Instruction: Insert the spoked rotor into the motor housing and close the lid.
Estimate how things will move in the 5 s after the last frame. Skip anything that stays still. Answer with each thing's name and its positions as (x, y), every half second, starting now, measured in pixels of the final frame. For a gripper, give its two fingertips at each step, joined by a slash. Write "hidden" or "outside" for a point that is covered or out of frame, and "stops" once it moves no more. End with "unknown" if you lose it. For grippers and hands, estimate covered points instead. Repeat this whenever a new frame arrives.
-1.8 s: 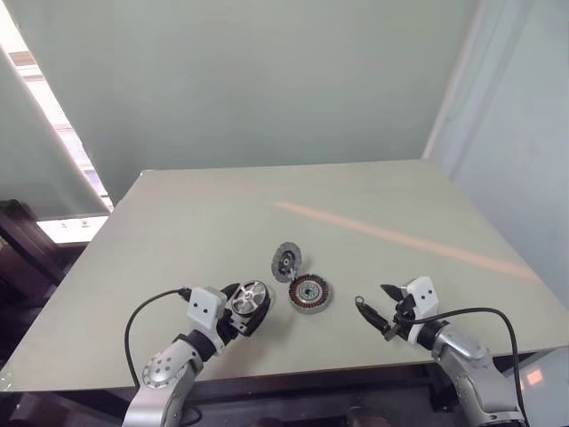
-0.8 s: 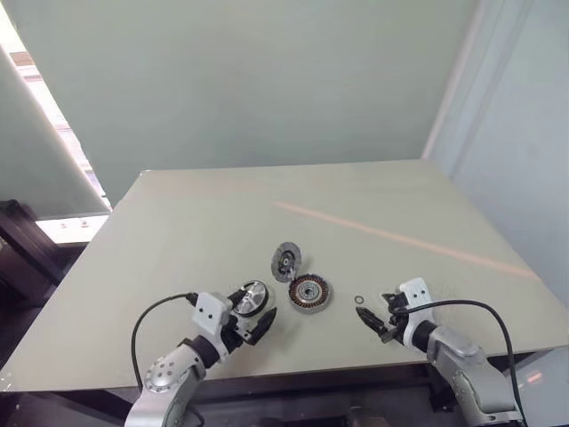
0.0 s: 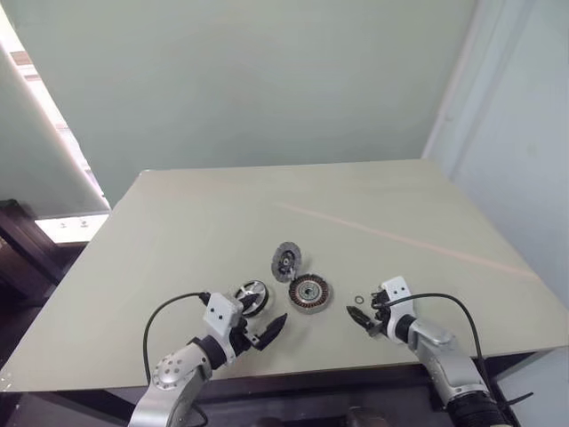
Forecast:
small dark ring: (359, 300) (359, 300) (358, 300) (357, 300) (357, 300) (350, 296) (334, 287) (316, 285) (308, 290) stops
right gripper: (347, 306)/(371, 294) (352, 302)/(366, 295) (357, 300)/(363, 296) (352, 299)/(367, 291) (347, 301)/(366, 291) (347, 297)/(353, 293) (332, 288)/(337, 284) (313, 286)/(318, 282) (306, 290)/(310, 286) stops

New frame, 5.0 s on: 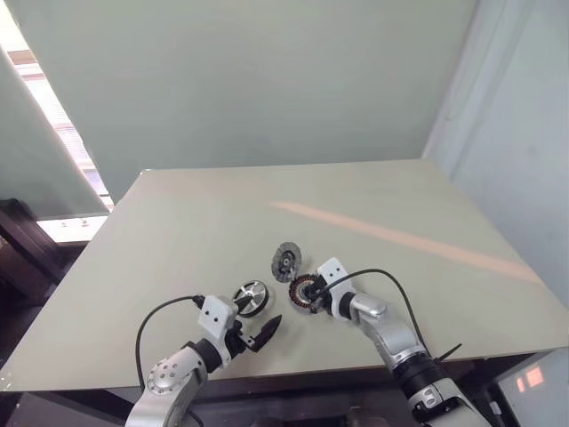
left gripper: (252, 296)/(282, 315) (252, 296)/(283, 315) (253, 296)/(283, 315) (253, 296)/(283, 315) (254, 296)/(284, 315) (256, 297)/(286, 317) (258, 298)/(287, 318) (257, 299)/(287, 318) (251, 301)/(280, 318) (247, 316)/(272, 312) (251, 306)/(263, 298)
right gripper: (304, 291)/(309, 287) (305, 291)/(309, 287) (295, 297)/(315, 281) (299, 291)/(309, 283) (305, 289)/(309, 286) (307, 291)/(310, 287) (306, 288)/(310, 285) (306, 284)/(310, 281) (308, 282)/(312, 278) (313, 282)/(317, 279) (317, 283)/(321, 279)

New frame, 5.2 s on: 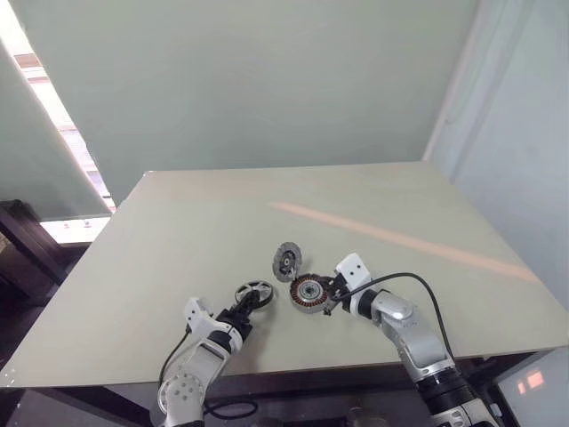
spoked rotor: (254, 295) (256, 294) (275, 289) (301, 281) (306, 284) (309, 287) stops
left gripper: (253, 293)/(259, 291) (251, 297)/(255, 297) (267, 295)/(272, 296) (292, 289)/(296, 291) (296, 290)/(301, 293) (300, 292)/(304, 295) (309, 278)/(311, 287) (312, 276)/(314, 284) (284, 272)/(297, 279) (256, 268)/(280, 275) (242, 269)/(271, 274)
right gripper: (318, 283)/(322, 279) (322, 282)/(325, 278) (332, 290)/(335, 286) (342, 298)/(346, 294) (347, 299)/(351, 295) (351, 300)/(355, 296) (352, 300)/(356, 296) (352, 300)/(356, 296) (334, 288)/(338, 284) (316, 275)/(320, 272) (306, 288)/(309, 285)

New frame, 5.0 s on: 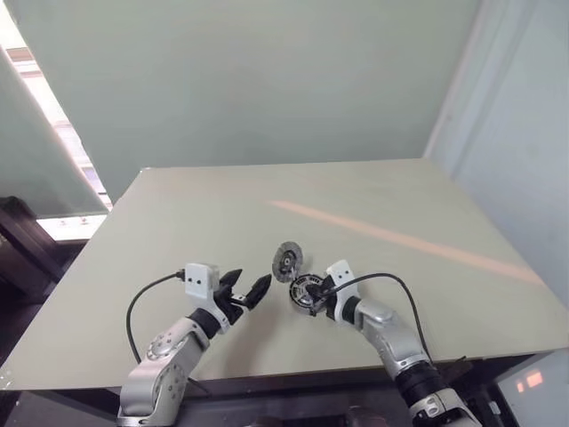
spoked rotor: (309, 291) (309, 291) (309, 291) (309, 291) (308, 291) (310, 286) (310, 286) (302, 302) (294, 308) (286, 308) (284, 308)
motor housing with copper coils: (309, 294) (309, 294) (309, 294) (309, 294) (309, 294) (311, 289) (311, 289) (303, 304) (295, 310) (286, 310) (284, 310)
round gray lid: (287, 262) (287, 262) (287, 262) (287, 262) (286, 262) (302, 254) (312, 251) (310, 265) (307, 270) (301, 270) (300, 270)
left gripper: (242, 269)/(271, 274) (244, 275)/(273, 284) (249, 280)/(277, 293) (252, 286)/(280, 299) (254, 287)/(283, 301) (252, 287)/(280, 300) (246, 289)/(274, 302) (228, 305)/(257, 316) (225, 312)/(254, 323) stops
right gripper: (306, 288)/(309, 285) (315, 292)/(318, 287) (324, 306)/(327, 297) (321, 303)/(324, 295) (318, 303)/(321, 294) (319, 306)/(321, 281) (317, 310)/(319, 275) (304, 323)/(306, 286) (292, 328)/(297, 291) (284, 329)/(290, 292) (284, 325)/(290, 304)

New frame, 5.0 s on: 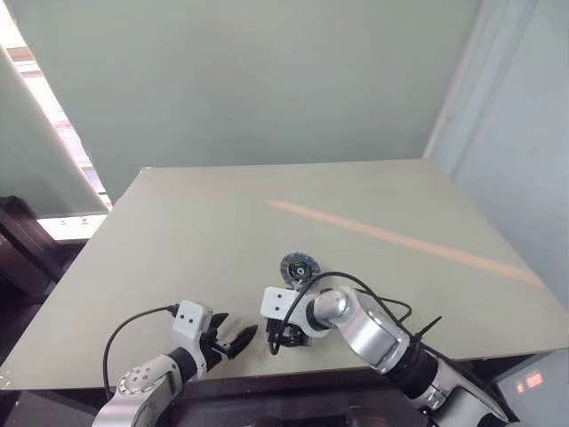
round gray lid: (300, 270) (300, 270) (300, 270) (300, 270) (319, 280) (320, 280) (320, 280) (319, 281) (313, 281) (295, 294) (288, 299)
left gripper: (229, 313)/(258, 325) (229, 314)/(259, 326) (229, 314)/(259, 326) (230, 314)/(259, 326) (230, 314)/(259, 326) (230, 315)/(259, 326) (232, 314)/(260, 326) (234, 316)/(262, 327) (236, 313)/(264, 325) (244, 318)/(255, 323) (247, 319)/(250, 321)
right gripper: (284, 325)/(290, 304) (305, 317)/(304, 304) (307, 318)/(305, 306) (306, 318)/(302, 294) (302, 320)/(299, 290) (289, 325)/(289, 286) (286, 321)/(288, 295) (333, 248)/(338, 238) (325, 276)/(328, 268) (296, 299)/(305, 284) (283, 309)/(297, 284)

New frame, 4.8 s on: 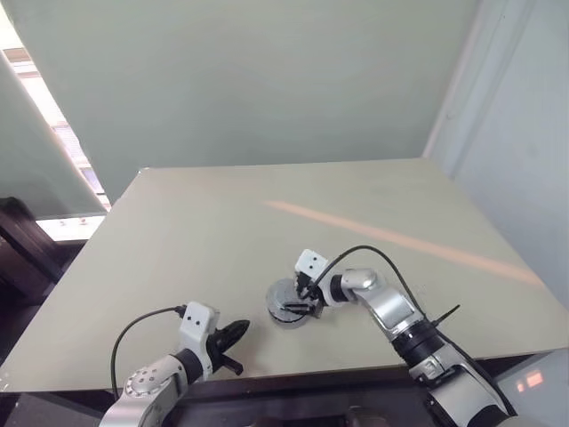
right gripper: (282, 308)/(297, 286) (284, 310)/(296, 283) (283, 311)/(293, 283) (280, 312)/(288, 285) (279, 314)/(286, 286) (278, 312)/(287, 286) (278, 310)/(288, 285) (276, 311)/(285, 285) (274, 313)/(280, 286) stops

